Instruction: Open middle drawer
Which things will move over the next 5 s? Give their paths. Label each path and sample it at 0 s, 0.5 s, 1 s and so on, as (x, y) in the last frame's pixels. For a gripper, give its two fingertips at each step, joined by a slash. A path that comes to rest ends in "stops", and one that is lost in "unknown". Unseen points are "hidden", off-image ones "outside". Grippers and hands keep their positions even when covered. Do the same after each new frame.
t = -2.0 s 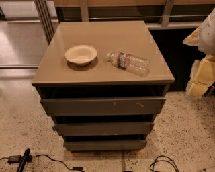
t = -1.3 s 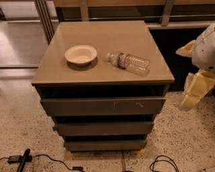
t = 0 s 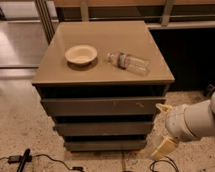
robot gripper: (156, 105)/(151, 159) (152, 109)/(147, 161) (144, 117)/(138, 165) (141, 121)/(134, 165) (138, 122)/(131, 163) (135, 121)/(128, 161) (131, 121)/(124, 158) (130, 120)/(123, 155) (131, 120)/(123, 155) (128, 117)/(121, 151) (127, 115)/(120, 147)

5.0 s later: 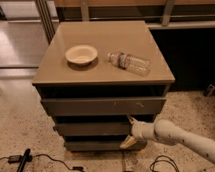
grey drawer: (104, 127) (104, 127) (104, 127) (104, 127) (104, 127) (104, 129) (104, 132) stops
robot gripper: (127, 115)/(120, 147) (128, 115)/(122, 146) (128, 116)/(124, 147) (128, 117)/(125, 148) (127, 118)/(124, 142) (126, 122)/(123, 136) (125, 129)/(124, 135) (125, 129)/(124, 135) (125, 128)/(124, 135) (125, 126)/(124, 138) (128, 117)/(125, 146)

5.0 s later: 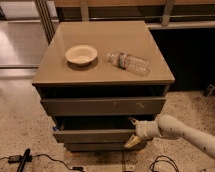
grey drawer: (104, 132) (104, 132) (104, 133) (104, 135) (104, 135) (104, 135) (104, 135) (104, 135) (104, 135) (104, 136) (104, 137)
robot gripper: (128, 117)/(125, 146) (127, 125)/(126, 141) (129, 131)/(129, 137) (131, 136)/(131, 142) (131, 138)/(131, 141) (133, 135)/(132, 145) (136, 125)/(135, 159) (136, 127)/(135, 162) (136, 127)/(135, 164) (134, 132)/(132, 157) (133, 138)/(132, 147)

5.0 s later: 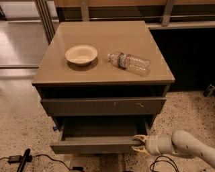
grey drawer: (104, 137) (104, 138) (104, 139) (104, 139) (104, 139) (104, 139) (104, 140) (104, 141) (104, 142) (104, 144) (104, 146)
robot gripper: (133, 138)/(132, 147) (133, 140)/(132, 149) (134, 142)/(132, 151) (134, 142)/(133, 153) (134, 136)/(132, 157) (133, 142)/(132, 153) (134, 145)/(133, 152) (135, 147)/(134, 155) (136, 150)/(135, 157) (138, 152)/(137, 160) (139, 155)/(138, 163)

